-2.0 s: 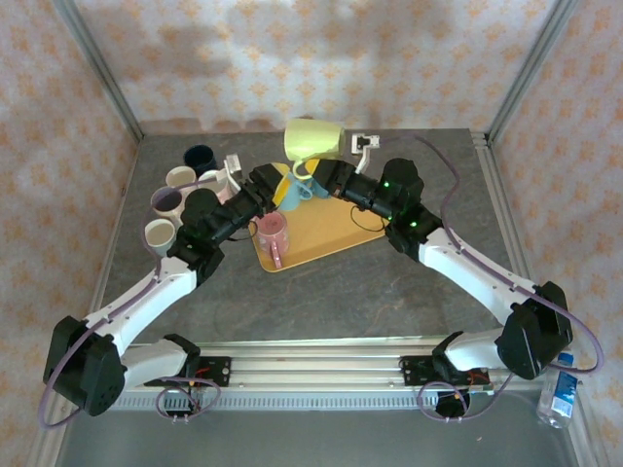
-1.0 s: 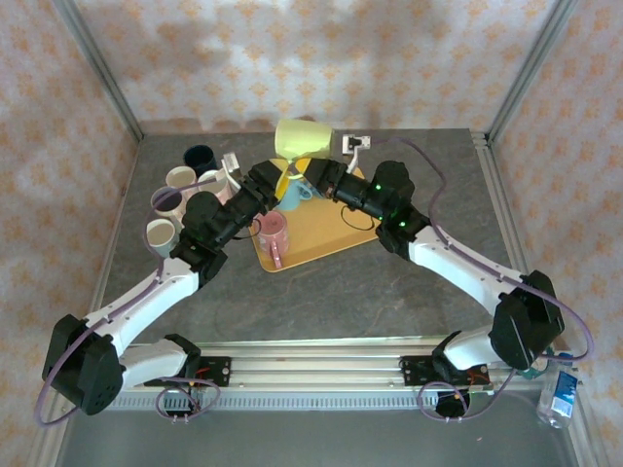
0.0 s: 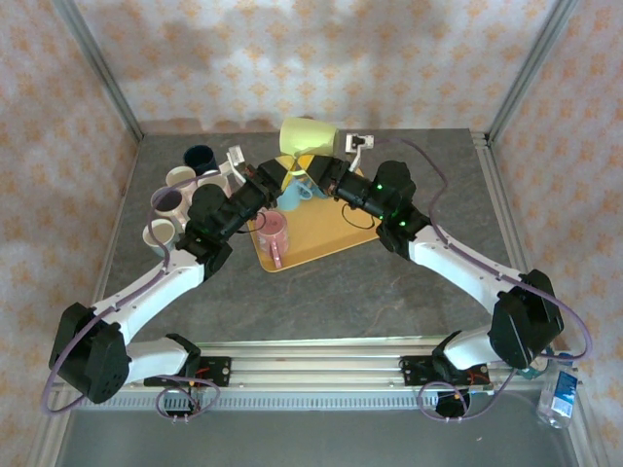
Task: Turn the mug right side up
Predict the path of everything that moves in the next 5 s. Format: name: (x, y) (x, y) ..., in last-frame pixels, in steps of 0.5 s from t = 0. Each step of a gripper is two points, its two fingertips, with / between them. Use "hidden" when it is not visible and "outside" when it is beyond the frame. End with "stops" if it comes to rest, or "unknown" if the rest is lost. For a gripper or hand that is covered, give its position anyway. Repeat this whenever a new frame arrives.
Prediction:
light green mug: (309, 140) (293, 141) (269, 157) (247, 183) (223, 203) (212, 214) (210, 220) (210, 224) stops
robot's left gripper: (291, 161)/(291, 161) (273, 161)/(273, 161) (252, 171)/(252, 171) (232, 191)/(232, 191) (209, 211)/(210, 211) (195, 228)/(196, 228) (200, 230)/(201, 230) (206, 234)/(207, 233) (202, 229)/(212, 228) (200, 229)/(214, 227) (213, 213)/(228, 211)
robot's right gripper: (300, 162)/(301, 163) (294, 167)/(299, 172) (308, 175)/(317, 179) (331, 188)/(346, 191) (332, 197)/(348, 198) (325, 206)/(341, 206) (320, 211)/(336, 211) (318, 211)/(333, 211) (318, 210)/(333, 211) (319, 209)/(335, 209) (334, 205)/(351, 206)

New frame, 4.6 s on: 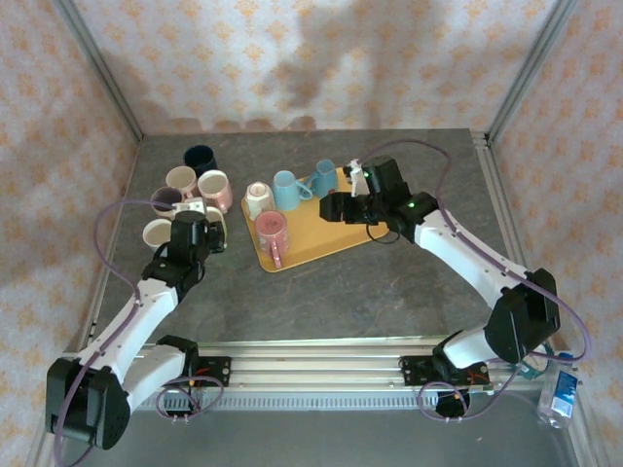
pink patterned mug: (273, 235) (273, 235) (273, 235) (273, 235) (273, 235) (273, 235) (273, 235) (276, 234) (284, 229) (309, 213) (329, 193)
robot's left gripper: (199, 227)/(214, 225) (215, 213)/(231, 211) (217, 221)/(233, 218) (217, 236)/(234, 233) (216, 238)/(233, 234) (215, 241)/(231, 237) (215, 241)/(232, 237) (217, 242)/(233, 237) (221, 238)/(237, 233) (237, 226)/(250, 218) (264, 216)/(270, 207)
robot's right gripper: (321, 209)/(337, 209) (337, 206)/(354, 207) (329, 226)/(344, 225) (286, 247)/(302, 244) (272, 247)/(288, 245) (270, 250)/(282, 248) (277, 249)/(283, 247) (280, 248)/(284, 247) (286, 250)/(290, 249) (313, 230)/(317, 229) (332, 208)/(335, 209)

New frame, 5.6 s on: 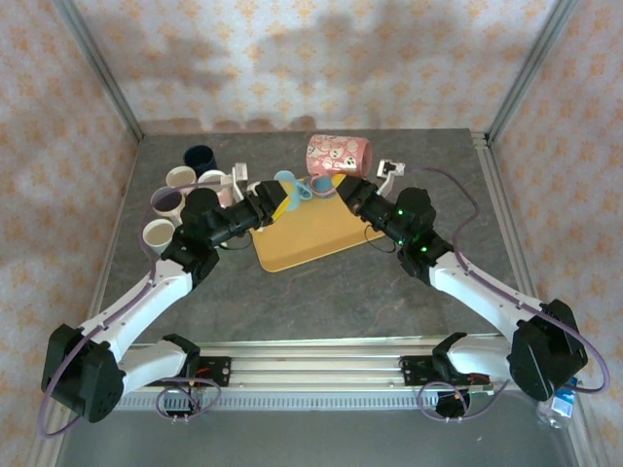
pink patterned mug: (338, 159) (332, 155) (328, 153) (323, 155) (321, 155) (305, 168) (289, 181) (272, 198) (253, 222) (235, 245) (234, 254)
robot's left gripper: (289, 196)/(292, 187) (303, 195)/(306, 185) (308, 188)/(311, 180) (309, 179)/(311, 174) (309, 177)/(310, 174) (300, 183)/(302, 181) (279, 193)/(281, 191) (256, 218)/(260, 218) (223, 240)/(228, 242) (219, 256)/(224, 258) (221, 264)/(226, 266)
robot's right gripper: (335, 178)/(336, 180) (330, 174)/(330, 175) (326, 174)/(326, 176) (323, 177)/(323, 178) (322, 175)/(322, 179) (324, 181)/(329, 187) (343, 190)/(358, 193) (352, 203)/(372, 203) (350, 207)/(370, 206) (347, 210)/(367, 209) (345, 213)/(365, 212)

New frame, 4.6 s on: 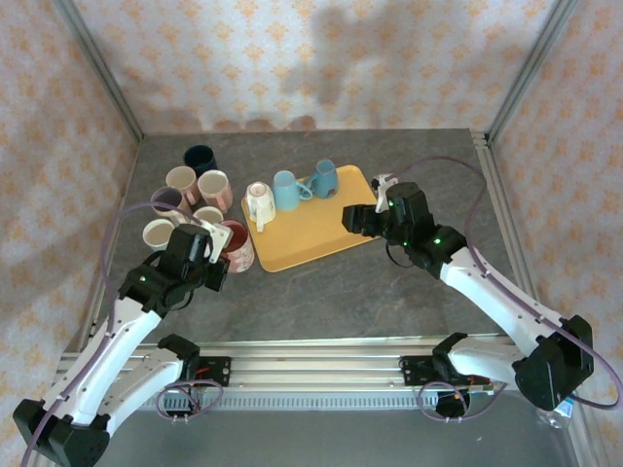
robot's left gripper: (218, 259)/(223, 261) (221, 266)/(226, 268) (222, 267)/(227, 268) (218, 264)/(231, 267) (216, 261)/(233, 265) (215, 225)/(235, 229) (239, 218)/(258, 218) (213, 220)/(231, 217) (207, 228)/(225, 225) (207, 228)/(224, 225) (220, 233)/(236, 229)
robot's right gripper: (346, 211)/(367, 210) (345, 214)/(365, 212) (343, 215)/(364, 213) (343, 215)/(363, 213) (342, 212)/(362, 210) (341, 210)/(361, 209) (342, 203)/(360, 203) (290, 209)/(306, 207) (264, 214)/(277, 214) (258, 217)/(271, 217) (303, 213)/(315, 213)

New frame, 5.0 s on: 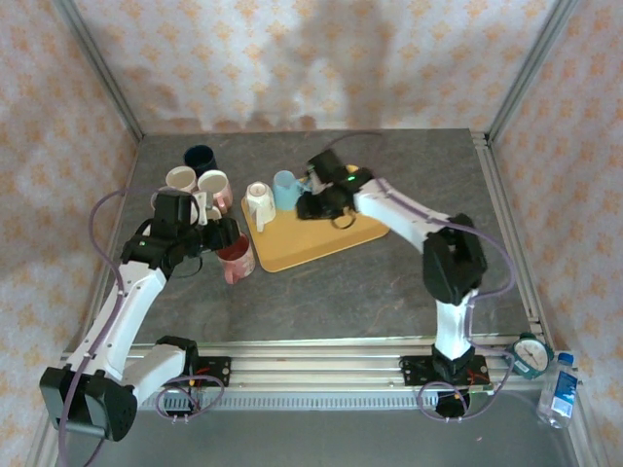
white mug: (260, 202) (260, 202) (260, 202) (260, 202) (260, 202) (284, 201) (307, 200) (330, 198) (348, 195) stops
yellow tray: (315, 219) (315, 219) (315, 219) (315, 219) (315, 219) (338, 220) (360, 220) (380, 220) (391, 219) stops
light blue mug: (288, 191) (288, 191) (288, 191) (288, 191) (288, 191) (312, 191) (336, 191) (360, 190) (377, 187) stops
blue mug with flower print: hidden (324, 179) (324, 179) (324, 179) (324, 179) (348, 181) (372, 182) (396, 184) (414, 184) hidden (414, 184)
robot's left gripper: (220, 233)/(236, 229) (236, 227)/(249, 221) (247, 226)/(260, 220) (249, 224)/(261, 218) (249, 224)/(262, 218) (250, 223)/(263, 218) (254, 223)/(267, 217) (270, 217)/(282, 212) (269, 219)/(282, 214) (263, 218)/(276, 215) (262, 217)/(276, 214)
robot's right gripper: (301, 214)/(314, 214) (381, 180)/(391, 181) (382, 196)/(391, 196) (376, 202)/(383, 203) (375, 209)/(380, 210) (379, 210)/(379, 210) (396, 217)/(396, 217) (453, 222)/(453, 222) (442, 197)/(458, 199) (358, 201)/(369, 203) (340, 199)/(351, 202)

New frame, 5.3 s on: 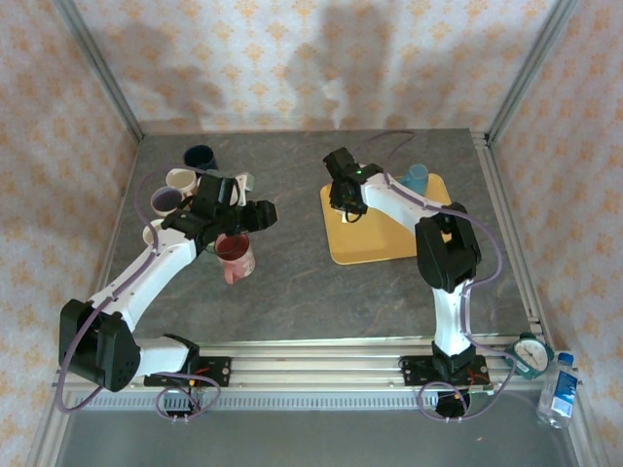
white mug: (348, 195) (347, 193) (346, 192) (345, 191) (345, 191) (346, 191) (345, 192) (345, 181) (333, 172) (327, 157) (326, 152)
robot's left gripper: (262, 217)/(275, 214) (262, 219)/(274, 216) (262, 220)/(274, 216) (263, 219)/(274, 216) (263, 219)/(274, 216) (263, 220)/(274, 217) (261, 221)/(272, 217) (261, 219)/(270, 211) (273, 207)/(276, 197) (284, 195)/(284, 185) (303, 186)/(302, 178)
robot's right gripper: (341, 203)/(350, 205) (341, 203)/(348, 204) (342, 204)/(346, 204) (341, 201)/(347, 202) (339, 204)/(345, 205) (342, 206)/(347, 207) (341, 208)/(345, 208) (342, 198)/(346, 198) (331, 190)/(335, 191) (321, 177)/(324, 177) (319, 173)/(321, 173)

